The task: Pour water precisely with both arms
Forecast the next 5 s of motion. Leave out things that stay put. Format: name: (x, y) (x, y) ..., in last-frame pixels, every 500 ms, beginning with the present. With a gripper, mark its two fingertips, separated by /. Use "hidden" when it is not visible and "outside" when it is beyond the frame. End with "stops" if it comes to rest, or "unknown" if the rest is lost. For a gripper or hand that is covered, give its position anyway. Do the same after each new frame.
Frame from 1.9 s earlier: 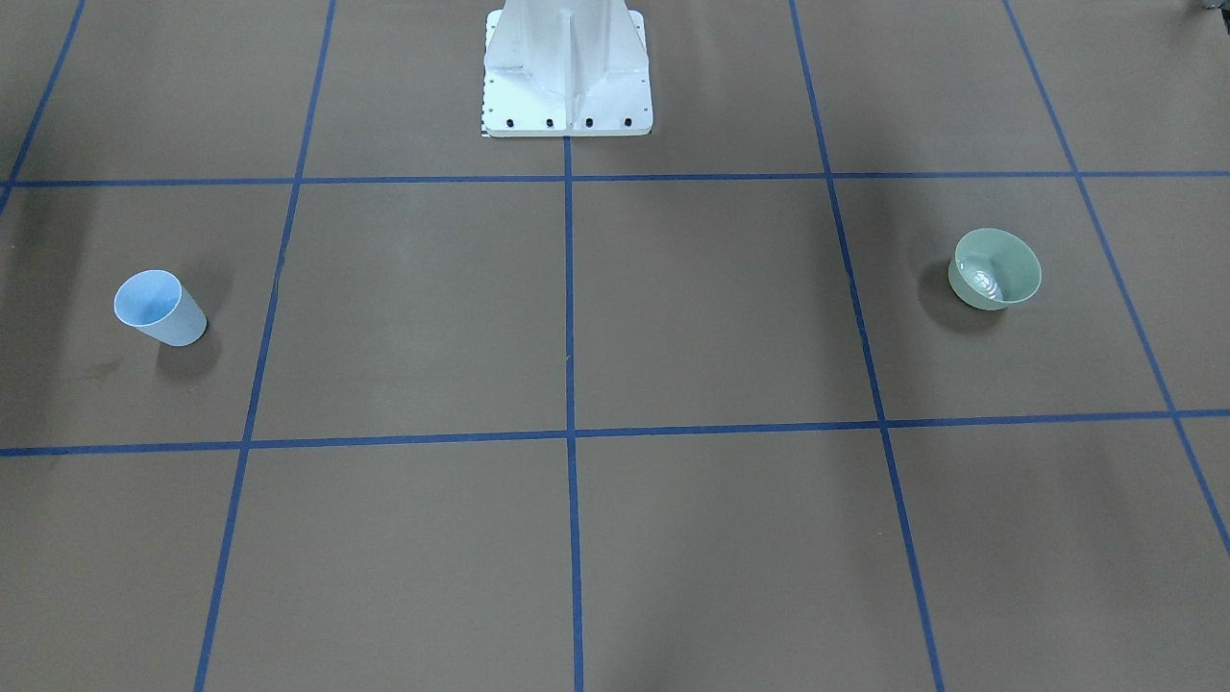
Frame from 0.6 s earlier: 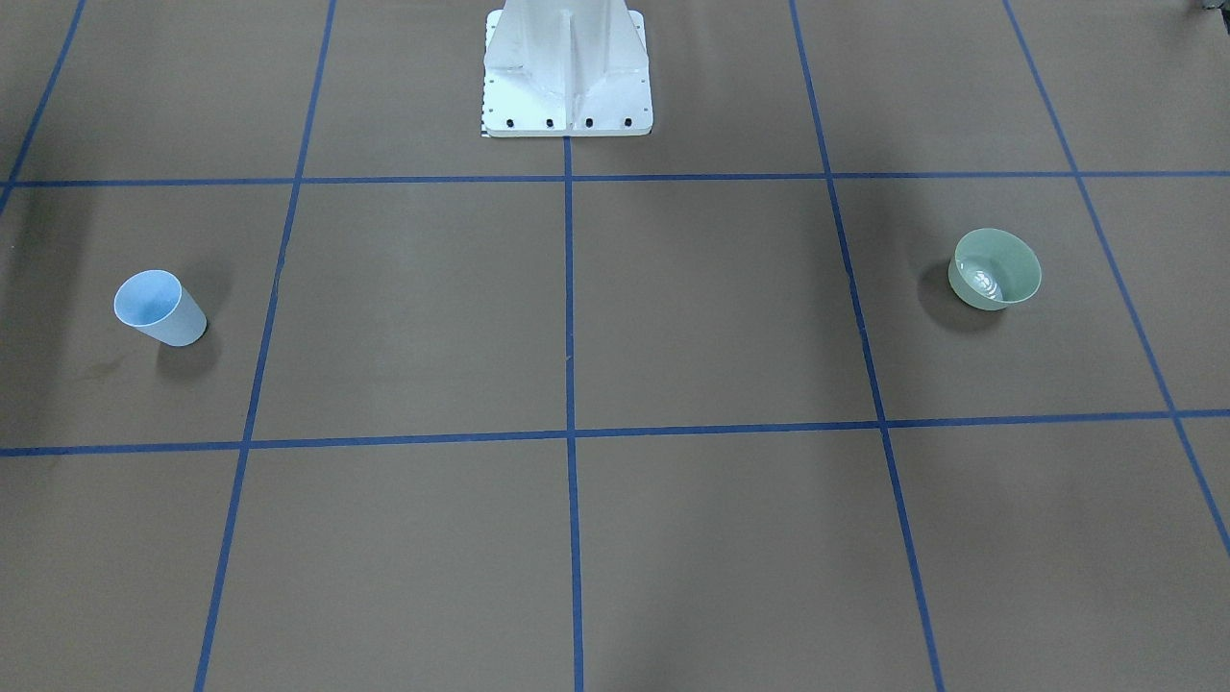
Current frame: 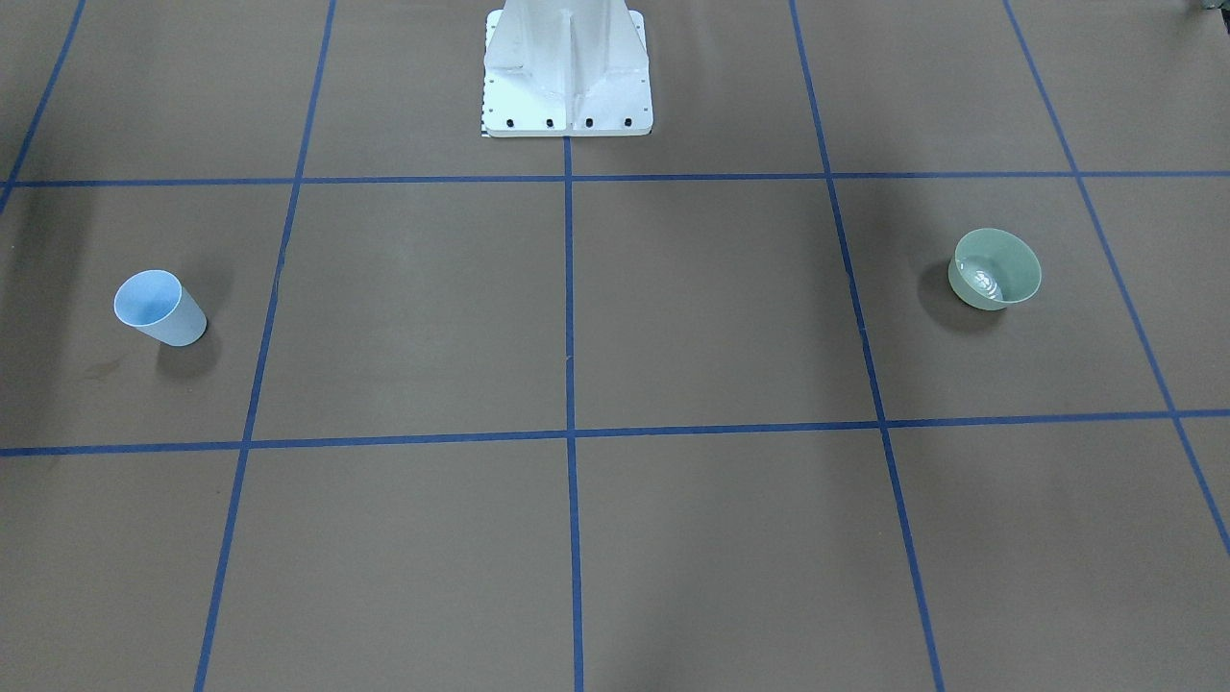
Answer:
pale green bowl: (994, 269) (994, 269) (994, 269) (994, 269) (994, 269) (993, 269) (981, 273) (936, 288) (859, 308) (711, 340) (661, 347)
robot's left gripper: outside (1228, 300)/(1158, 279) (1148, 292)/(1083, 276) (1082, 282)/(1022, 270) (1066, 278)/(1012, 268) (1057, 282)/(1010, 273) (1026, 281)/(1025, 281) (986, 284)/(985, 283) (915, 319)/(914, 318) (764, 341)/(763, 341) (629, 352)/(628, 352)

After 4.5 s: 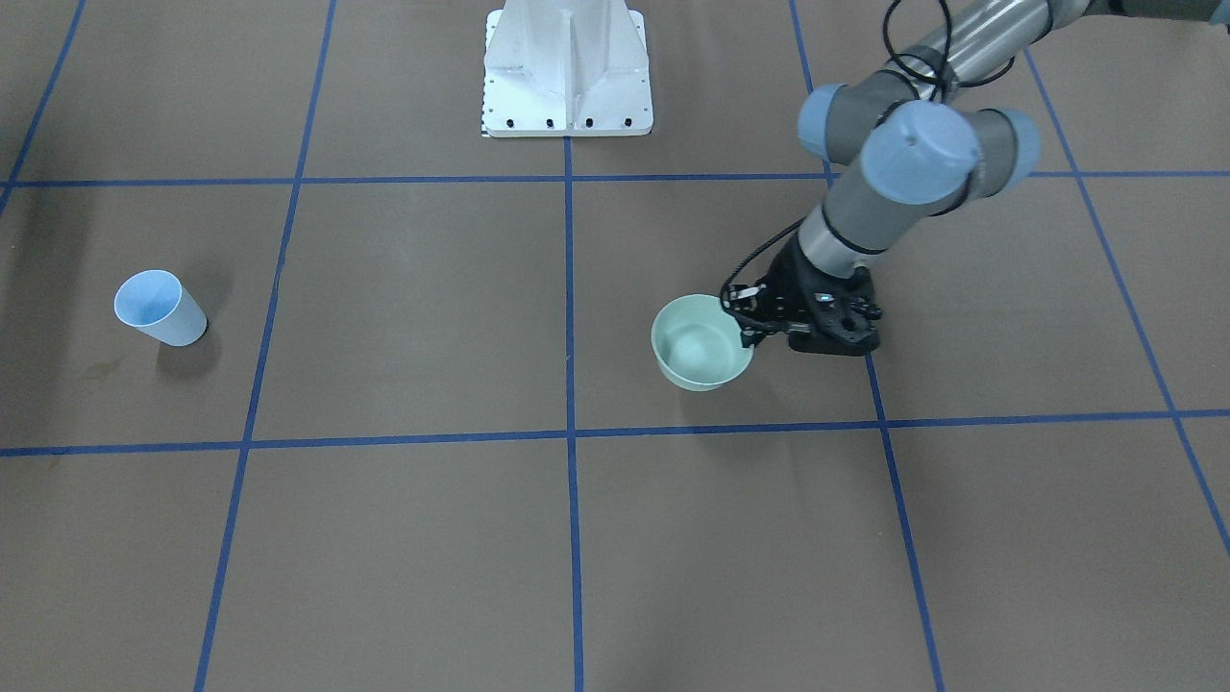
pale green bowl: (701, 342) (659, 347) (616, 352) (574, 357) stops
robot's left gripper: (752, 342)/(751, 342) (625, 352)/(624, 352) (619, 352)/(601, 351) (663, 329)/(592, 324) (844, 341)/(772, 326) (1114, 355)/(1033, 331) outside outside stops
robot's right gripper: outside outside outside outside outside (16, 255)/outside (153, 269)/(76, 250) (241, 285)/(173, 258) (235, 282)/(174, 245) (234, 294)/(184, 250) (213, 304)/(168, 256)

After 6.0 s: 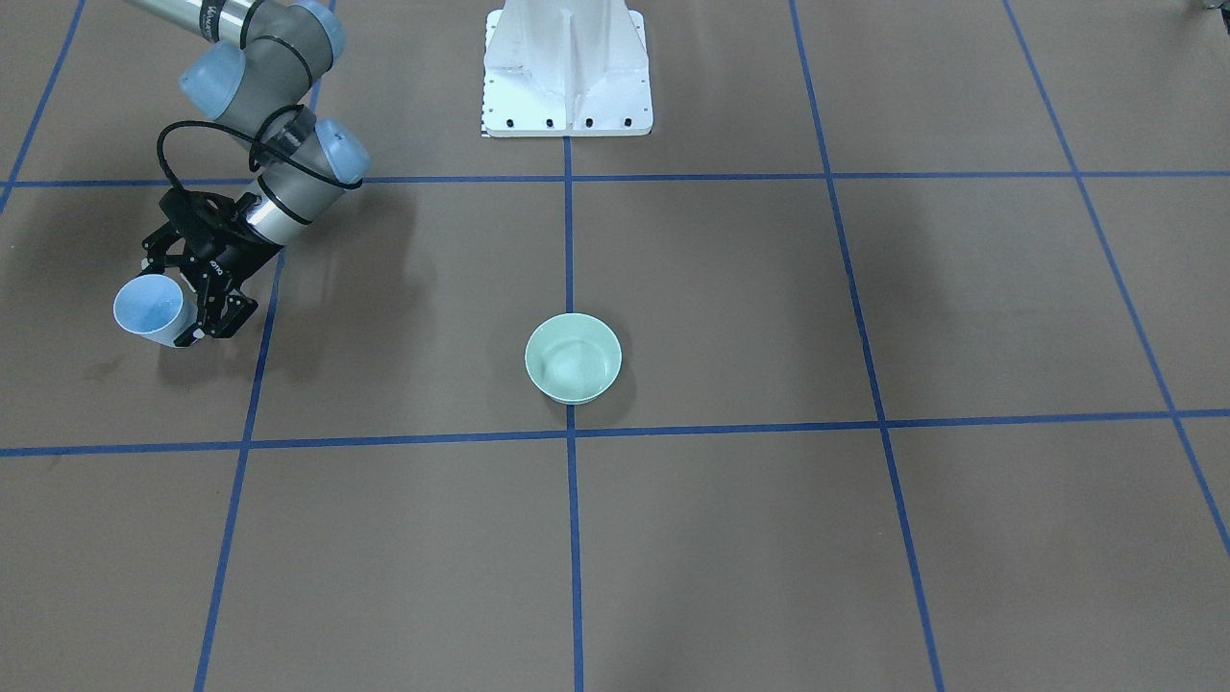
light blue cup: (160, 309) (153, 309) (145, 309) (151, 317) (169, 331) (186, 345) (234, 349) (303, 335) (376, 313) (408, 296) (440, 280)
robot's right gripper: (176, 344)/(136, 290) (168, 345)/(128, 291) (154, 344)/(115, 290) (140, 345)/(109, 302) (123, 361)/(85, 317) (187, 381)/(137, 348) (260, 383)/(203, 366) (324, 366)/(260, 361) (413, 332)/(351, 343) (454, 304)/(398, 327) (479, 290)/(428, 318)

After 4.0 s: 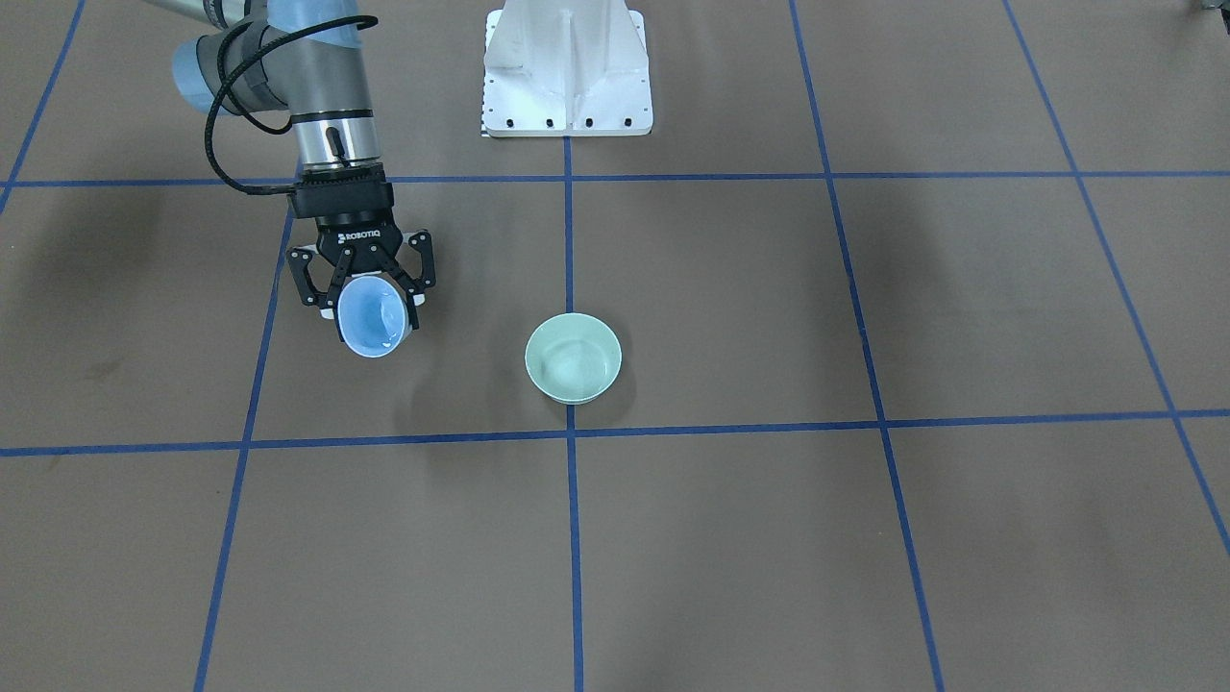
light blue cup: (375, 313) (407, 297) (439, 281) (467, 270) (493, 266) (499, 265) (510, 272) (521, 279) (524, 282) (527, 285) (534, 289)
robot's right gripper: (411, 333)/(348, 343) (453, 305)/(397, 327) (478, 290)/(427, 318) (504, 272)/(463, 305) (520, 271)/(482, 303) (517, 271)/(481, 303) (530, 272)/(494, 302) (542, 287)/(506, 319) (545, 297)/(509, 330) (544, 283)/(507, 318) (547, 280)/(511, 316)

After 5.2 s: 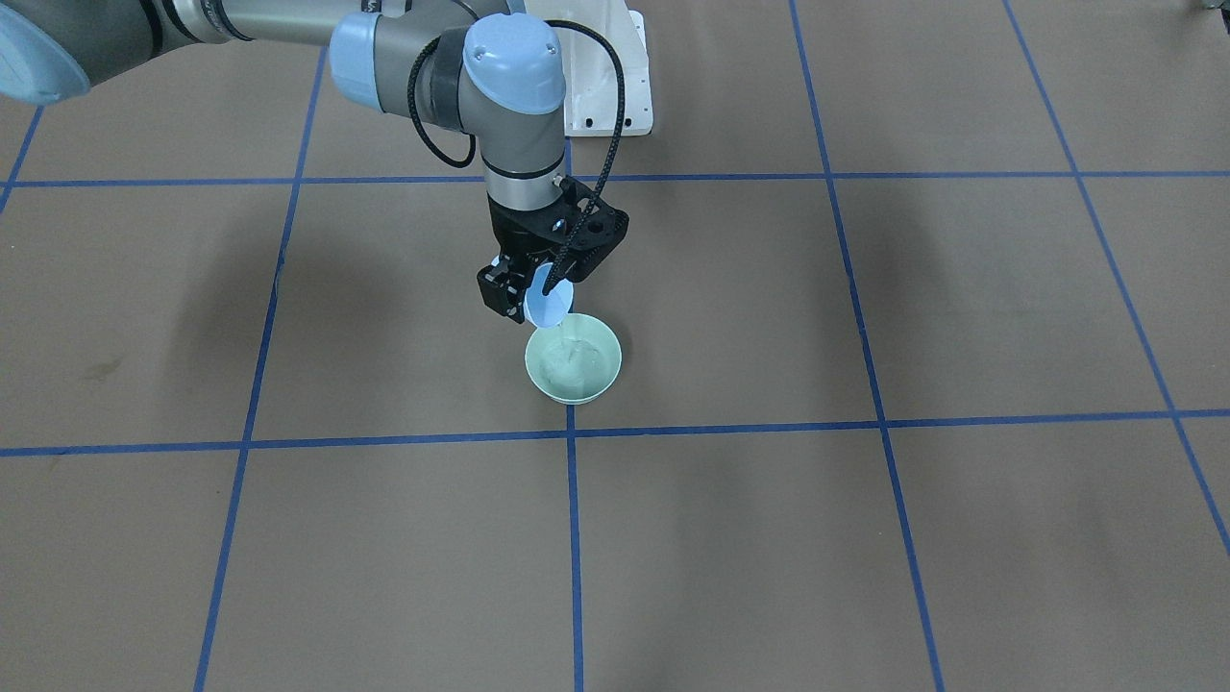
light blue cup: (538, 290) (544, 293) (548, 306) (551, 325) (526, 335) (490, 341) (394, 372) (281, 410) (172, 405) (88, 394) (93, 387)
robot's right gripper: (553, 285)/(517, 321) (563, 288)/(527, 326) (570, 293)/(535, 332) (574, 327)/(534, 366) (560, 336)/(509, 372) (527, 349)/(468, 381) (458, 392)/(384, 411) (326, 438)/(249, 436) (186, 449)/(120, 429) (99, 425)/(41, 398) (99, 414)/(50, 385)

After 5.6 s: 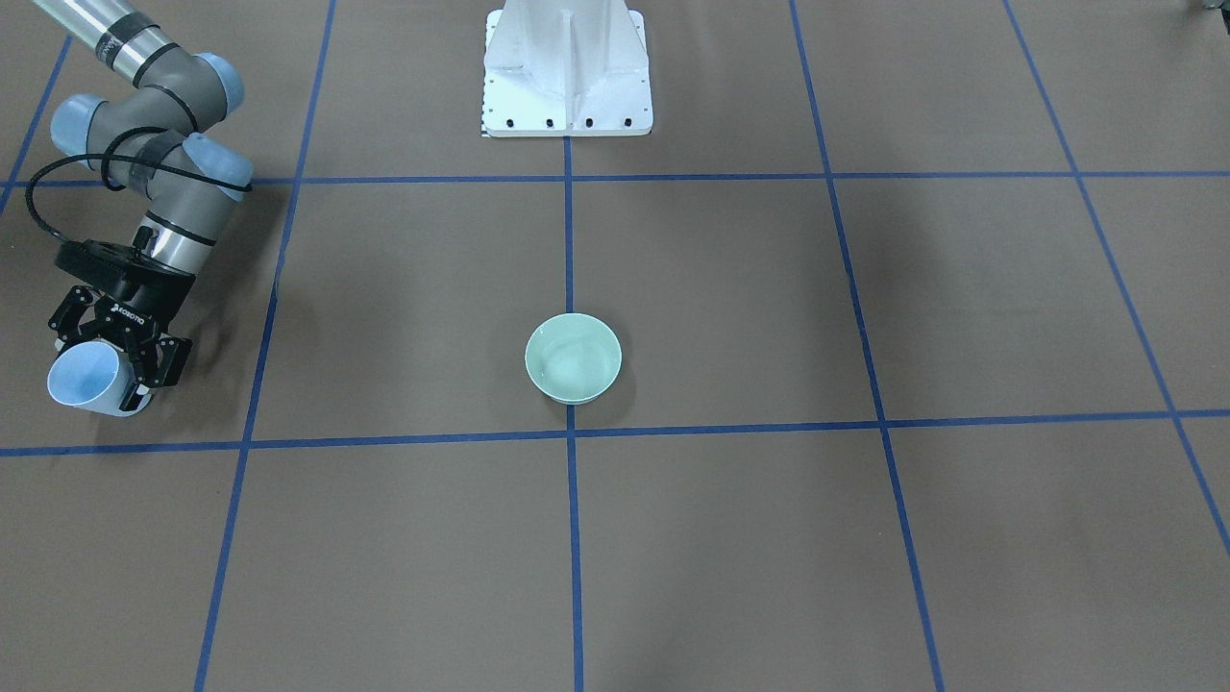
robot's left gripper: outside outside outside outside outside outside/(1187, 293) (1061, 331)/(981, 321) (817, 325)/(742, 317) (696, 327)/(626, 324) (654, 346)/(591, 346) (626, 351)/(607, 350)
robot's right gripper: (120, 411)/(57, 375) (119, 409)/(55, 374) (74, 389)/(7, 353) (61, 409)/outside (28, 441)/outside outside outside outside outside stops

